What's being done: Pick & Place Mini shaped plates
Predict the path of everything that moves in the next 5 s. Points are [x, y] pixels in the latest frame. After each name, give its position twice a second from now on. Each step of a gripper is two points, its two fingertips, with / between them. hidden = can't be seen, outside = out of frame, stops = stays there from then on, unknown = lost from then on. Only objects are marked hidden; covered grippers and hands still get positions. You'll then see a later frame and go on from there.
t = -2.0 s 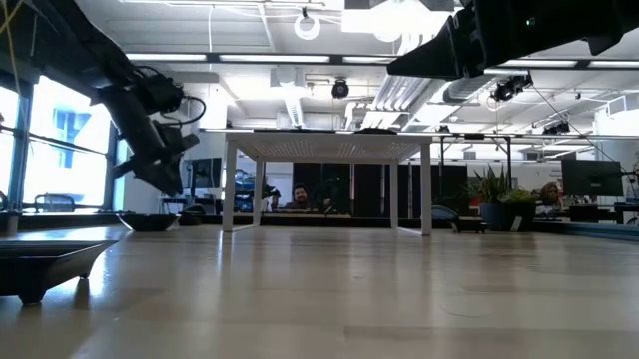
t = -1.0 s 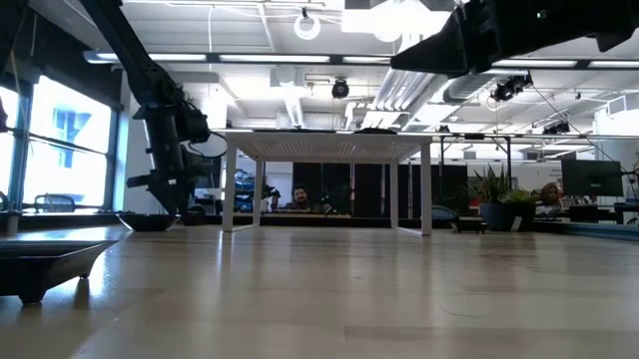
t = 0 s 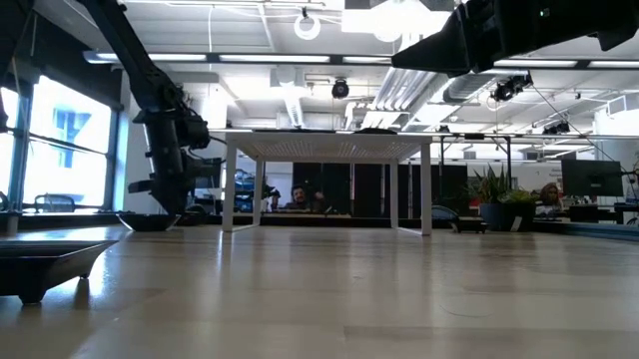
black leaf-shaped mini plate: [189, 217] [187, 193] [183, 124] [185, 100] [201, 170] [225, 203] [236, 216] [240, 222] [246, 227] [251, 231] [251, 231]
robot's left gripper: [178, 219]/[179, 219] [181, 195]/[181, 195] [174, 128]/[174, 128] [181, 94]/[181, 94] [198, 168]/[198, 168] [255, 182]/[255, 182] [251, 198]/[251, 198] [251, 202]/[248, 203] [226, 186]/[226, 187] [190, 176]/[190, 176] [207, 198]/[211, 196]
robot's right gripper: [393, 60]/[393, 60] [393, 60]/[393, 60] [393, 60]/[393, 60] [393, 60]/[393, 60] [394, 63]/[394, 63] [394, 66]/[394, 66] [395, 69]/[395, 69] [395, 69]/[395, 69] [396, 70]/[396, 70] [407, 91]/[407, 91] [417, 81]/[417, 81]

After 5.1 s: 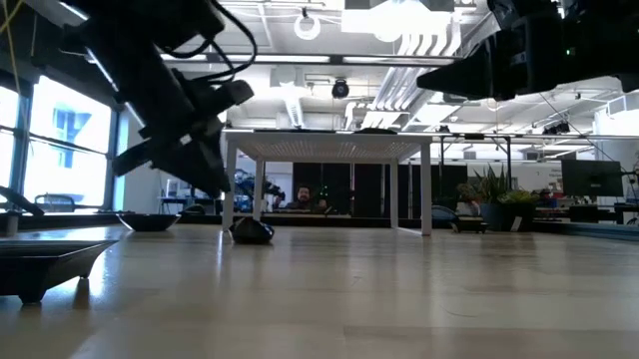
black leaf-shaped mini plate: [251, 231] [251, 231] [249, 231] [250, 200] [252, 148] [255, 97] [261, 112] [266, 124] [268, 130] stops
robot's left gripper: [218, 196]/[225, 193] [222, 220]/[234, 216] [228, 228]/[240, 224] [231, 227]/[231, 227] [233, 155]/[233, 155] [252, 101]/[252, 101] [264, 113]/[264, 113] [266, 120]/[266, 120] [266, 125]/[269, 124] [263, 109]/[266, 108] [265, 90]/[265, 90]

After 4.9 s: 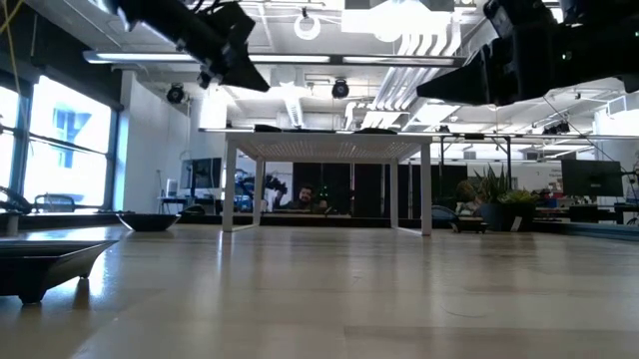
black rectangular footed mini plate: [36, 267] [36, 267] [36, 267] [36, 267] [36, 267] [36, 267] [36, 267] [34, 268] [25, 271] stops
robot's left gripper: [269, 86]/[269, 86] [245, 110]/[245, 110] [238, 121]/[238, 121] [238, 116]/[238, 116] [229, 123]/[229, 123] [194, 143]/[194, 143] [177, 168]/[171, 161] [88, 225]/[68, 216] [41, 261]/[8, 250] [27, 243]/outside [33, 245]/[6, 224]
robot's right gripper: [417, 90]/[417, 90] [416, 85]/[416, 85] [417, 90]/[418, 92] [416, 96]/[420, 103] [430, 105]/[430, 111] [431, 87]/[431, 87] [434, 89]/[434, 89] [434, 86]/[434, 86] stops

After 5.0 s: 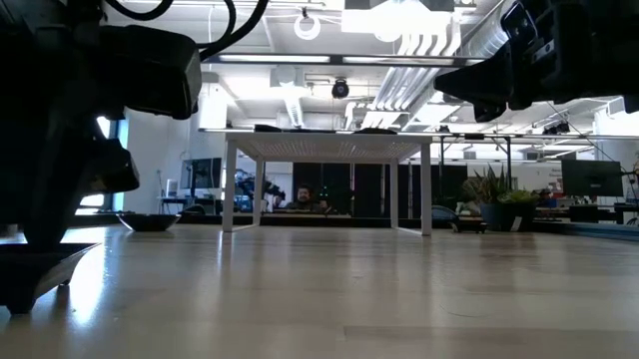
black rectangular footed mini plate: [22, 272] [22, 272] [19, 268] [37, 261] [144, 244] [251, 227] [317, 219] [316, 229] stops
robot's left gripper: [33, 245]/[6, 224] [34, 248]/[9, 229] [15, 283]/outside [52, 248]/[50, 247] [254, 194]/[254, 194] [290, 195]/[290, 195] [294, 213]/[294, 213] [286, 225]/[296, 217] [264, 150]/[265, 148] [207, 114]/[207, 114] [209, 107]/[209, 107]
robot's right gripper: [435, 82]/[435, 82] [435, 82]/[435, 82] [435, 80]/[434, 80] [435, 80]/[435, 80] [435, 78]/[434, 79] [435, 78]/[435, 79] [435, 80]/[435, 80] [435, 80]/[435, 80] [411, 91]/[411, 91] [356, 119]/[357, 120] [323, 200]/[327, 197]

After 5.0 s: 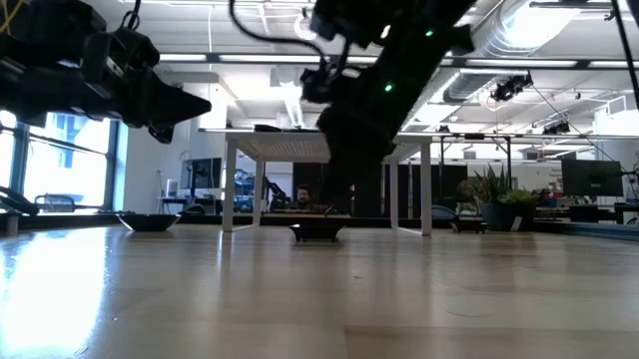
black rectangular footed mini plate: [316, 231] [316, 231] [316, 231] [323, 210] [331, 151] [333, 96] [328, 115] [325, 127] [325, 129] stops
robot's left gripper: [209, 107]/[209, 107] [208, 114]/[208, 114] [207, 111]/[207, 111] [203, 118]/[203, 118] [202, 123]/[202, 123] [202, 122]/[202, 122] [202, 123]/[202, 123] [201, 126]/[201, 126] [201, 126]/[201, 126] [198, 132]/[198, 132] [197, 136]/[197, 136]
robot's right gripper: [323, 200]/[327, 197] [312, 223]/[315, 220] [315, 237]/[317, 234] [314, 229]/[314, 229] [321, 89]/[321, 89] [330, 89]/[330, 89] [326, 121]/[326, 121] [327, 129]/[327, 127] [317, 104]/[318, 103] [323, 108]/[323, 108] [487, 107]/[487, 108]

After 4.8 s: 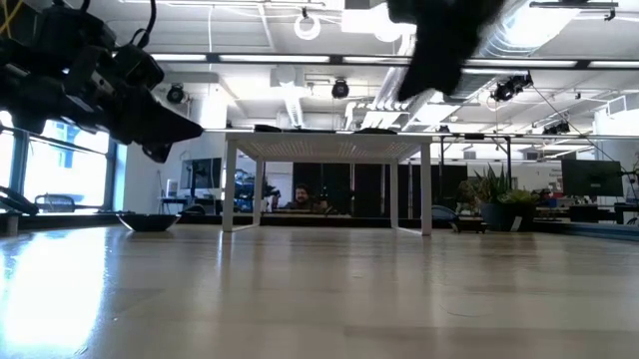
black leaf-shaped mini plate: hidden hidden hidden hidden hidden hidden hidden [451, 161] [307, 199] [293, 232] [288, 234]
robot's right gripper: [395, 96]/[395, 96] outside outside outside outside outside outside [413, 155]/[412, 155] [317, 213]/[316, 213] [321, 237]/[314, 233] [316, 221]/[294, 203]

